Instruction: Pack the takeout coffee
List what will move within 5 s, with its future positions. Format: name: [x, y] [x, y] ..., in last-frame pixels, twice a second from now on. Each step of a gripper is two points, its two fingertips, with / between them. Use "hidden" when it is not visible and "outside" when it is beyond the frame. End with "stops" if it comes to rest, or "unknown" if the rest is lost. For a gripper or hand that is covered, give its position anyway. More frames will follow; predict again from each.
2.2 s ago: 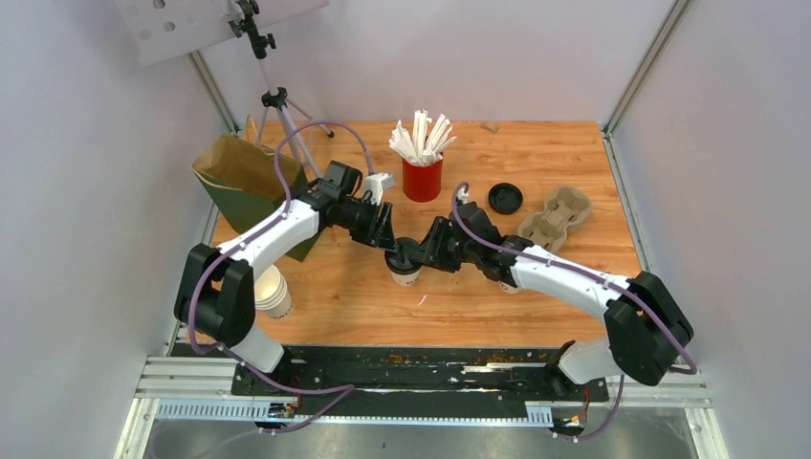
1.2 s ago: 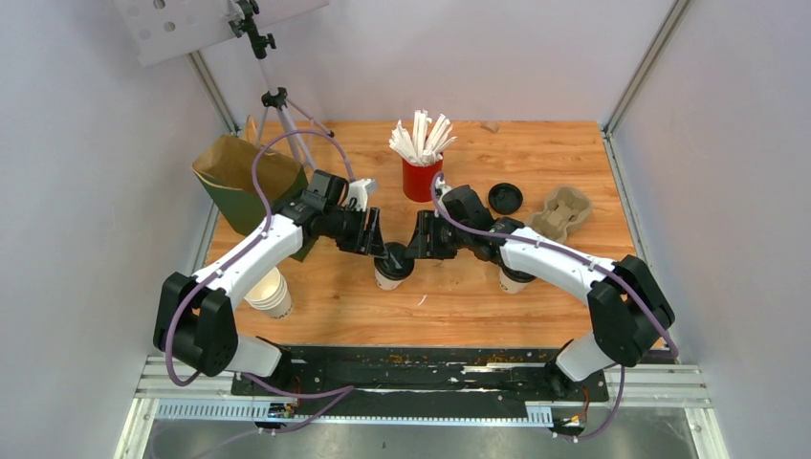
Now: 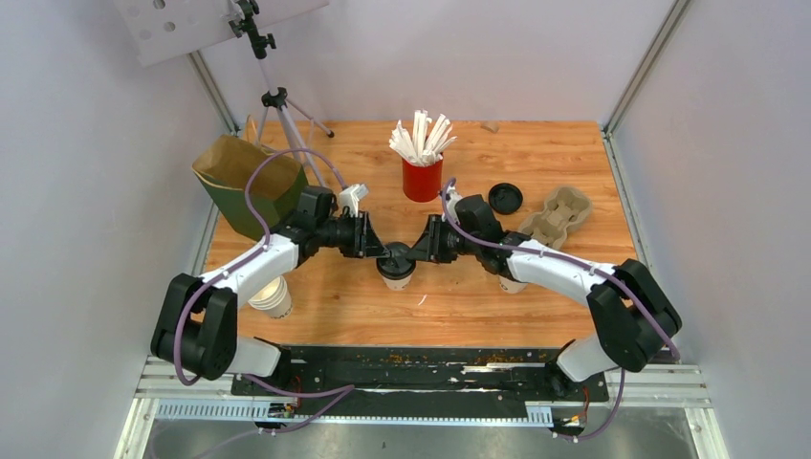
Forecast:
white coffee cup with black lid: [397, 266] [397, 266] [396, 264] [395, 262] [394, 261] [394, 261] [394, 261] [395, 261] [406, 259] [446, 235] [475, 210]
robot's left gripper: [383, 255]/[389, 255] [383, 253]/[391, 254] [376, 246]/[390, 249] [365, 237]/[386, 243] [313, 183]/[349, 195] [283, 185]/[324, 192] [281, 186]/[323, 192] [278, 186]/[320, 192] [267, 201]/[310, 202] [267, 204]/[310, 206] [263, 203]/[304, 201]
robot's right gripper: [407, 257]/[412, 257] [408, 256]/[413, 257] [412, 257]/[424, 258] [397, 250]/[424, 240] [377, 245]/[404, 226] [382, 261]/[407, 239] [381, 261]/[404, 241] [382, 261]/[405, 242] [392, 262]/[416, 244] [434, 226]/[462, 215] [470, 191]/[498, 187]

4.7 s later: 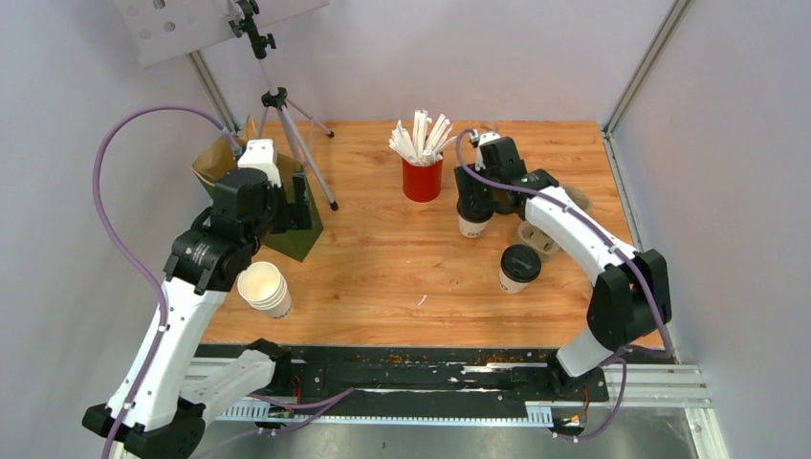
green paper bag: [257, 197] [257, 197] [257, 197] [257, 197] [276, 201] [343, 228] [383, 248] stops
robot's left gripper: [264, 206]/[307, 204] [258, 196]/[299, 196] [257, 169]/[296, 174] [279, 179]/[305, 190] [304, 187]/[304, 187] [350, 208]/[350, 208] [383, 244]/[397, 259] [306, 206]/[348, 221] [304, 208]/[341, 215] [315, 198]/[351, 206] [325, 195]/[359, 207]
robot's right gripper: [461, 204]/[490, 198] [469, 189]/[497, 185] [468, 180]/[501, 175] [472, 178]/[505, 174] [476, 187]/[510, 182] [482, 187]/[516, 181] [490, 204]/[525, 199] [498, 219]/[536, 214] [509, 216]/[550, 223] [540, 207]/[568, 220] [548, 212]/[567, 223]

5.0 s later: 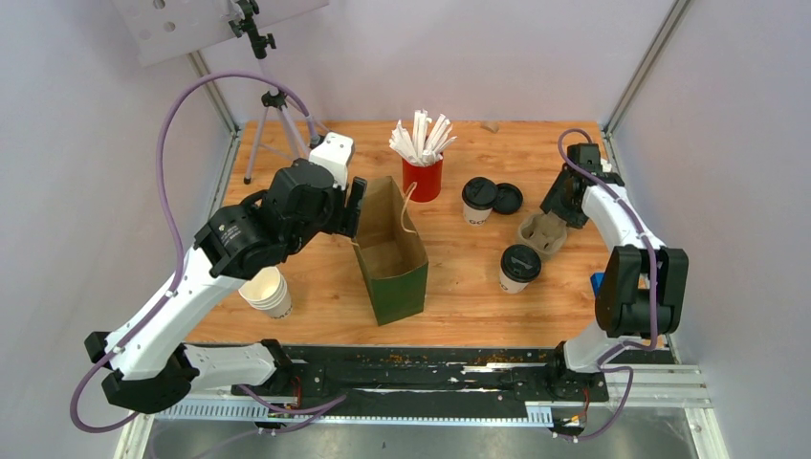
cardboard cup carrier: [555, 219] [555, 219] [555, 219] [555, 219] [556, 218] [559, 213] [555, 176] [494, 123] [427, 132] [386, 152] [380, 181]
robot's left gripper: [325, 195]/[359, 207] [314, 193]/[349, 203] [301, 200]/[336, 208] [296, 210]/[331, 218] [294, 209]/[329, 217] [293, 208]/[329, 215] [296, 206]/[331, 214] [301, 205]/[333, 212] [320, 214]/[330, 216] [335, 216]/[335, 216] [337, 212]/[337, 212]
robot's right gripper: [548, 212]/[567, 222] [548, 211]/[564, 221] [551, 214]/[562, 220] [552, 214]/[562, 219] [554, 212]/[563, 217] [556, 207]/[566, 211] [553, 171]/[564, 174] [490, 118]/[503, 118] [422, 129]/[434, 129] [380, 150]/[391, 150] [372, 177]/[383, 177]

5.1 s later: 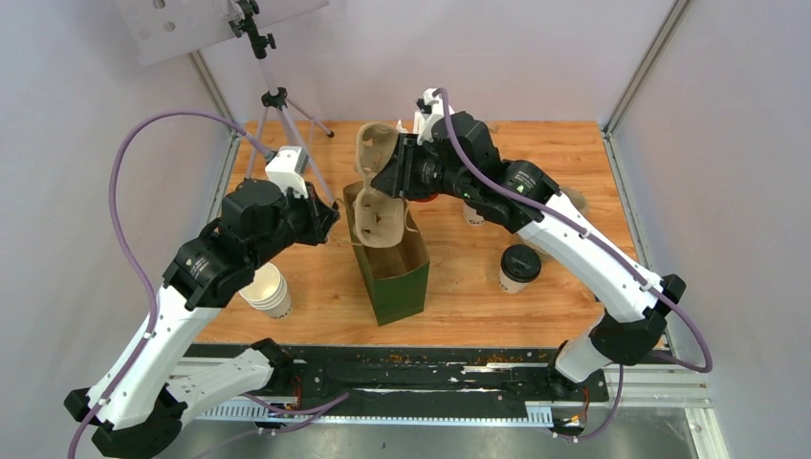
cardboard cup carrier: [379, 185] [381, 217] [391, 224] [393, 236] [397, 247] [396, 254] stops
robot's left gripper: [337, 212]/[337, 212] [335, 211]/[335, 211] [335, 211]/[335, 211] [336, 214]/[336, 214] [337, 216]/[337, 216] [340, 215]/[340, 215] [339, 214]/[345, 215] [318, 187]/[348, 195] [363, 169]/[388, 186] [389, 188]/[400, 200] [379, 180]/[397, 200]
robot's right gripper: [375, 182]/[386, 181] [377, 213]/[388, 210] [386, 221]/[397, 217] [386, 234]/[397, 229] [390, 247]/[402, 241] [386, 256]/[405, 246] [374, 243]/[394, 232] [368, 224]/[393, 208] [389, 220]/[411, 198] [421, 209]/[447, 183] [420, 211]/[448, 186]

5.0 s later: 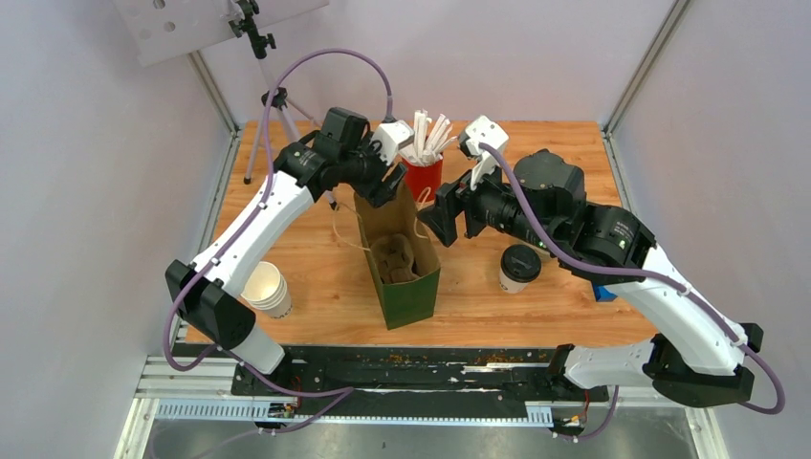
green paper bag: [398, 256] [400, 252] [406, 239] stops
robot's left gripper: [376, 177]/[394, 197] [383, 195]/[383, 195] [371, 190]/[371, 190] [354, 195]/[367, 198] [326, 189]/[363, 198] [323, 193]/[360, 202] [322, 199]/[360, 208] stops
robot's right gripper: [419, 212]/[447, 187] [422, 210]/[452, 187] [481, 197]/[514, 191] [502, 246]/[538, 245] [502, 253]/[540, 254] stops

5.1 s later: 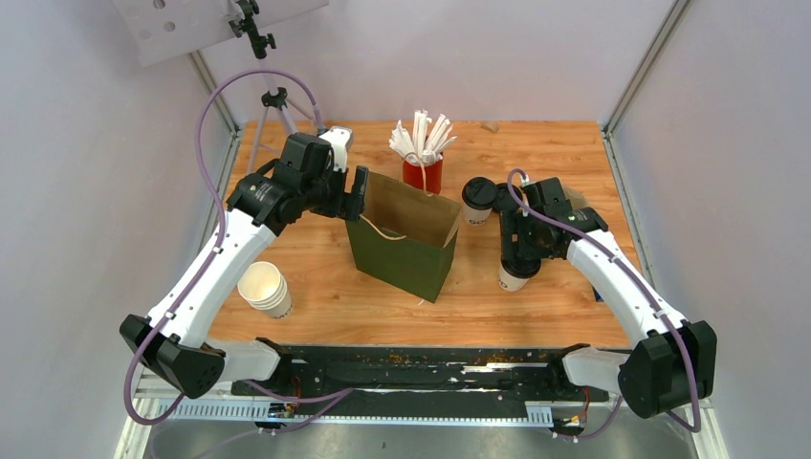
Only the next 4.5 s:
white coffee cup with black lid: [517, 268] [517, 268] [519, 252] [507, 228] [461, 198] [423, 211] [435, 212] [446, 216] [445, 216] hidden
green paper bag: [403, 236] [403, 236] [403, 236] [403, 236] [403, 236] [412, 239] [423, 238] [422, 235] stops
robot's left gripper: [327, 198]/[362, 207] [327, 198]/[362, 207] [331, 199]/[360, 206] [339, 194]/[367, 200] [361, 191]/[361, 191] [374, 197]/[374, 197] [392, 182]/[392, 182] [384, 180]/[392, 184] [368, 166]/[387, 176] [380, 186]/[381, 187]
robot's right gripper: [504, 255]/[538, 254] [505, 257]/[538, 256] [508, 256]/[540, 255] [510, 205]/[545, 203] [478, 182]/[511, 169] [420, 213]/[448, 188] [431, 219]/[454, 187] [443, 224]/[465, 191] [441, 227]/[461, 192] [442, 234]/[460, 200]

